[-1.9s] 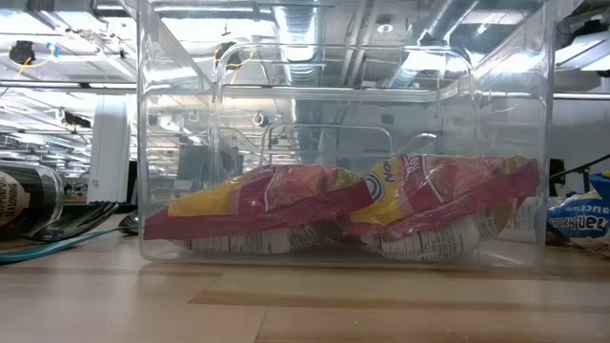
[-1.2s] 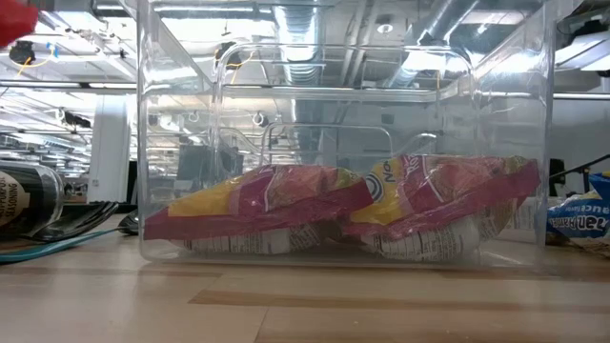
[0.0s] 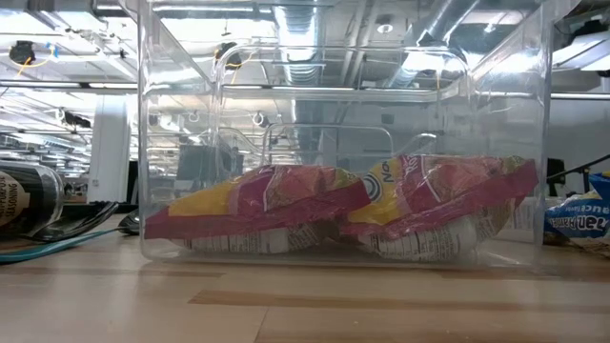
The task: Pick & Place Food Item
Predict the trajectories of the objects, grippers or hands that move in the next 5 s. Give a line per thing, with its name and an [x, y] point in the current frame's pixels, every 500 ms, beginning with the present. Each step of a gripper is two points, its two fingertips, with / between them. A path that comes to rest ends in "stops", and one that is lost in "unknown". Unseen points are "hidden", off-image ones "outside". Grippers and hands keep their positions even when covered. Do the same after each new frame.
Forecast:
red and yellow ramen packet: hidden hidden hidden hidden hidden hidden [250, 13] [261, 26] [264, 28] [263, 34] [265, 33]
robot's left gripper: outside outside outside outside outside outside outside outside outside [270, 2]/[270, 2] [268, 4]/[270, 0]

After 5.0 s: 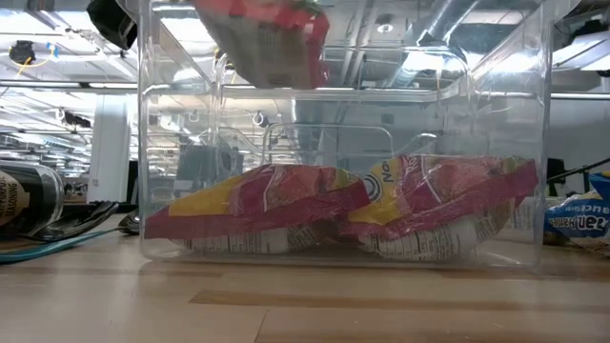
red and yellow ramen packet: [265, 33] [250, 42] [250, 45] [250, 47] [250, 50] [256, 50] [256, 58] [255, 70] [251, 98] [244, 135] [244, 135]
robot's left gripper: [268, 4]/[270, 0] [265, 4]/outside outside [263, 1]/outside outside outside outside [271, 5]/outside [266, 25]/[280, 3] outside outside

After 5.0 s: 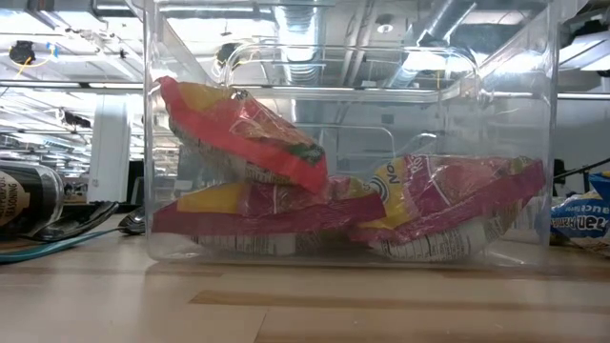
robot's right gripper: outside [505, 3]/[505, 3] [503, 17]/[503, 17] [484, 71]/[484, 71] [462, 106]/[469, 107] [475, 161]/[482, 162] [475, 197]/[480, 199] [473, 213]/[479, 213] [473, 217]/[478, 217] stops

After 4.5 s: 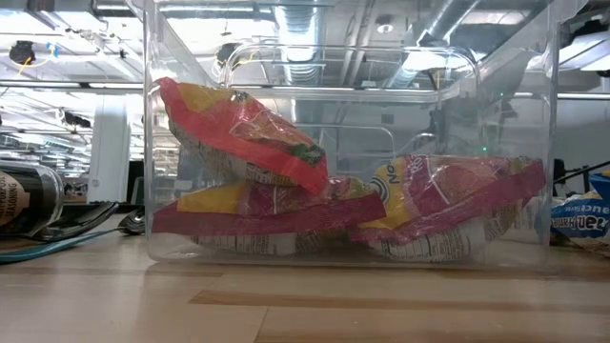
robot's right gripper: [470, 219]/[476, 219] [472, 220]/[476, 219] [473, 219]/[474, 219] [473, 214]/[474, 214] [479, 176]/[479, 176] [462, 105]/[462, 105] [384, 51]/[384, 51] [327, 76]/[327, 76] [326, 132]/[326, 132] [320, 159]/[320, 159] [319, 159]/[319, 159]

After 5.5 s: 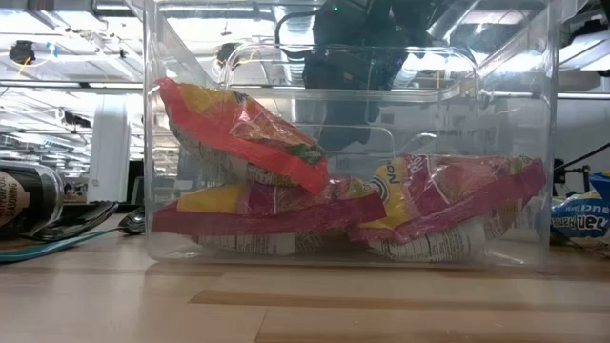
robot's right gripper: [318, 157]/[319, 159] [318, 157]/[319, 160] [316, 121]/[318, 125] [389, 75]/[391, 79] [480, 68]/[484, 71] [588, 53]/[594, 55] outside outside outside outside outside

